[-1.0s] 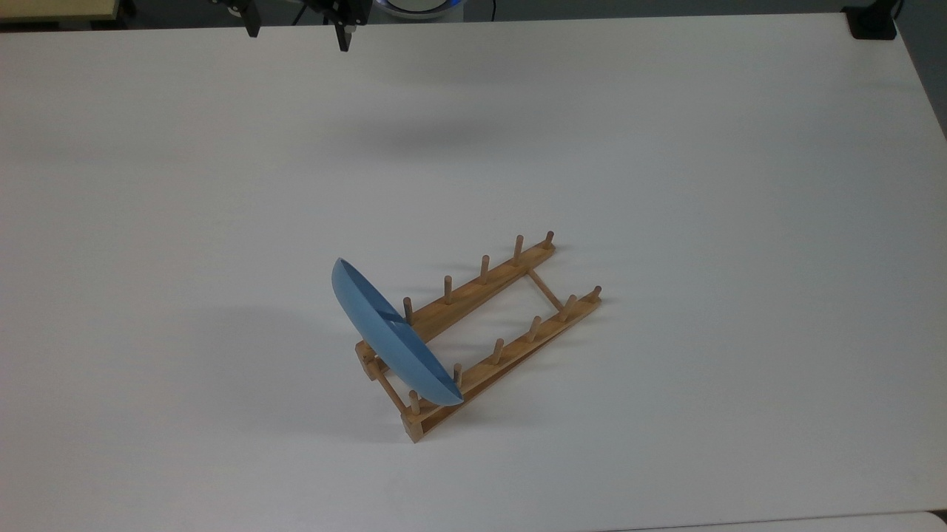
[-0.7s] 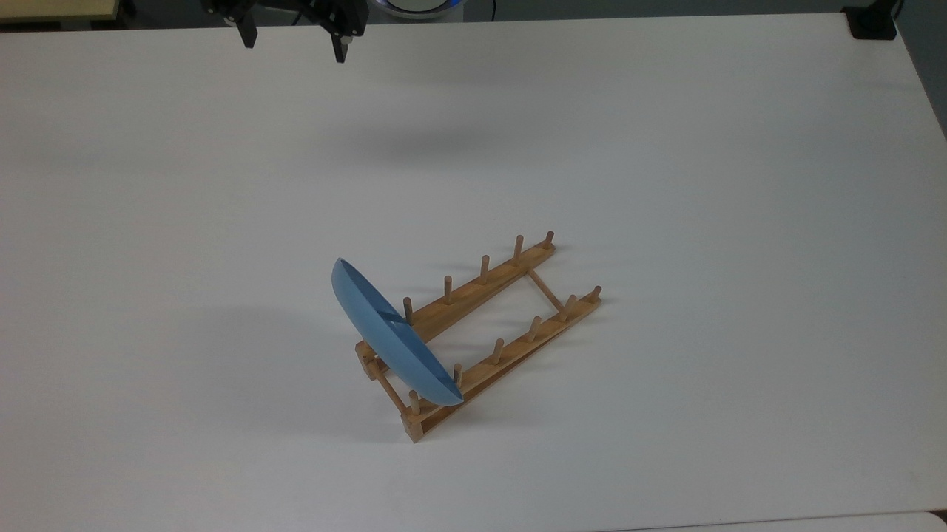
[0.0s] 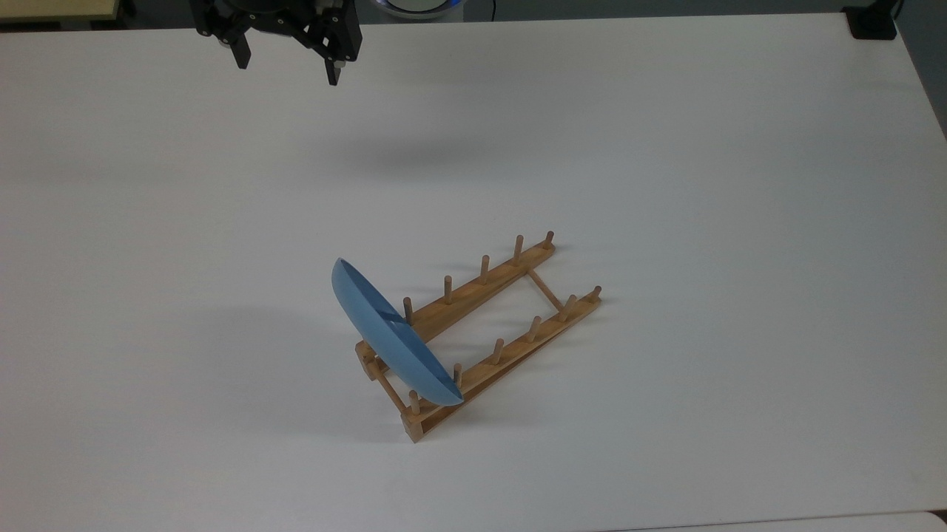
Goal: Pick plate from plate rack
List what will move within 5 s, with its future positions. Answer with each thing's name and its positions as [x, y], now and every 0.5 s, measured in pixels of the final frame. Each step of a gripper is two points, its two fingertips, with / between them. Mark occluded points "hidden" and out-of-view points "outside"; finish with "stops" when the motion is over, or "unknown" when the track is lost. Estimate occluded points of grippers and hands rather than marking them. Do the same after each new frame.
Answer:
blue plate: [398, 332] [398, 332] [398, 332] [398, 332] [398, 332] [398, 333] [403, 338] [408, 346] [404, 346] [384, 315] [329, 224]
gripper: [248, 64]/[330, 79] [248, 63]/[330, 78] [247, 65]/[329, 79] [232, 94]/[316, 106] [287, 185]/[375, 192] [323, 267]/[392, 271] [332, 299]/[371, 301] [352, 308]/[371, 308] [348, 307]/[360, 307] [322, 263]/[335, 264] [215, 178]/[227, 179]

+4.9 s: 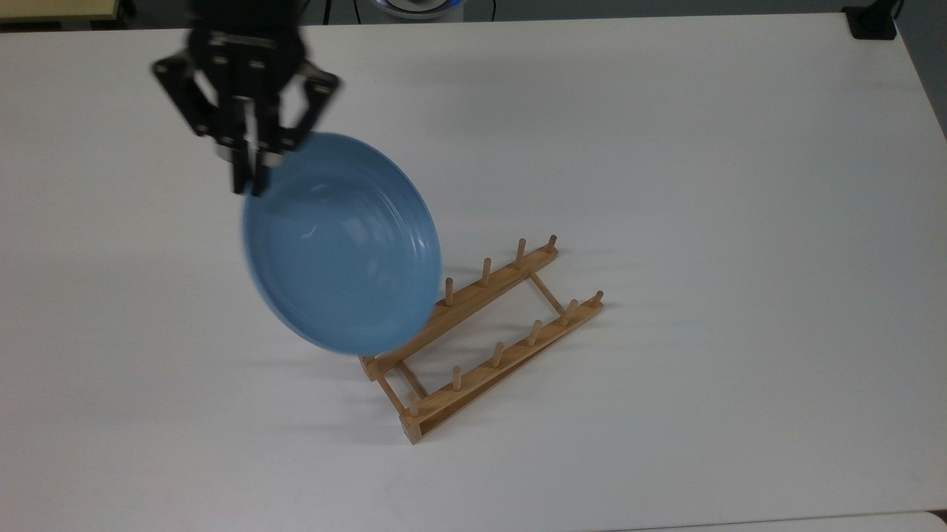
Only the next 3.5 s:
blue plate: [342, 244] [282, 149] [288, 163] [299, 237] [299, 250] stops
gripper: [239, 190]/[253, 192] [177, 136]/[182, 136] [205, 172]/[208, 172] [223, 241]/[226, 241] [214, 246]/[234, 245] [196, 219]/[251, 217] [245, 141]/[321, 147] [242, 70]/[324, 78]

